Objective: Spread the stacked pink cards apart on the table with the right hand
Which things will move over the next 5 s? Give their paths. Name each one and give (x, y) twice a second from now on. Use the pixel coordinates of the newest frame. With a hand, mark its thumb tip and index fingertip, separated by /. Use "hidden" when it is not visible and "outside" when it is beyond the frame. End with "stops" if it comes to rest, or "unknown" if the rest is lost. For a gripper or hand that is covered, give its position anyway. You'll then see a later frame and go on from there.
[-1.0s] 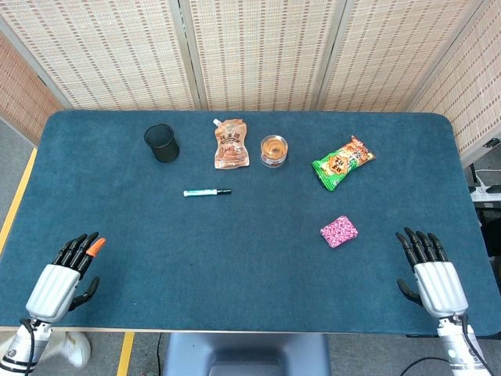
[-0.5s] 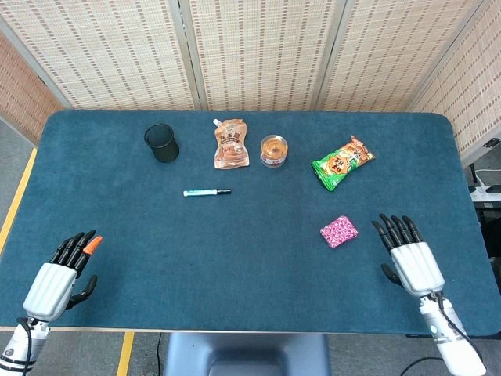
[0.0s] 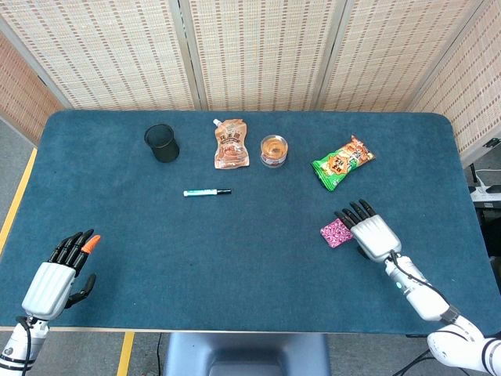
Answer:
pink patterned cards: (339, 232) (339, 232) (339, 232) (339, 232) (338, 233) (337, 233) (336, 232) (335, 231) (313, 243) (298, 255) (297, 254)
right robot hand: (358, 248)/(336, 212) (345, 242)/(326, 218) (344, 240)/(327, 219) (344, 240)/(327, 219) (344, 240)/(327, 220) (343, 240)/(325, 220) (342, 240)/(325, 219) (341, 239)/(323, 217) (320, 251)/(301, 230) (305, 262)/(285, 244) (312, 255)/(289, 227)

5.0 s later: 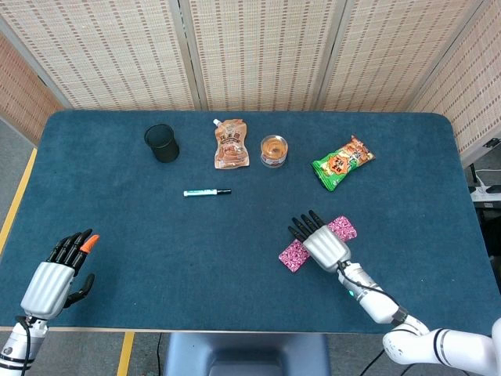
pink patterned cards: (337, 232) (337, 232) (337, 232) (338, 232) (338, 233) (337, 233) (335, 232) (334, 234) (334, 266) (333, 278) (333, 278)
right robot hand: (312, 255)/(289, 227) (344, 239)/(324, 208) (343, 240)/(325, 217) (342, 241)/(326, 221) (342, 241)/(327, 222) (341, 241)/(325, 222) (341, 239)/(324, 220) (339, 241)/(323, 221) (340, 273)/(322, 255) (339, 285)/(319, 266) (350, 282)/(328, 251)

